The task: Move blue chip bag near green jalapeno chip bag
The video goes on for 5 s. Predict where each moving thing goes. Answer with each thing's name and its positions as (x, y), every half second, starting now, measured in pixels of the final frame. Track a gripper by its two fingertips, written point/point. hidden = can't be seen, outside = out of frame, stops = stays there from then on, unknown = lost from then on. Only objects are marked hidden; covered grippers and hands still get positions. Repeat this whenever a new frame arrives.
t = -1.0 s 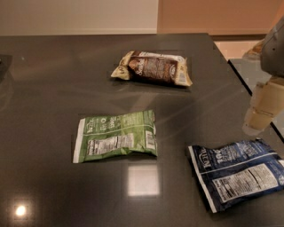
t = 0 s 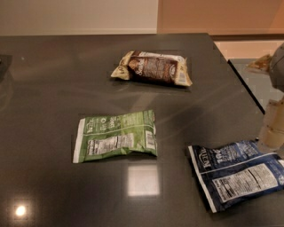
blue chip bag: (241, 175) (241, 175) (241, 175) (241, 175) (237, 167) (231, 156) (225, 145) (205, 136) (186, 127) (178, 122) (177, 123)
robot gripper: (264, 152)/(246, 67) (269, 173)/(240, 89) (274, 194)/(234, 111) (267, 198)/(229, 125) (253, 188)/(225, 133) (236, 170)/(221, 138) (219, 153)/(217, 143) (201, 143)/(198, 133) (182, 133)/(180, 124) (175, 127)/(172, 118) (175, 127)/(172, 118)

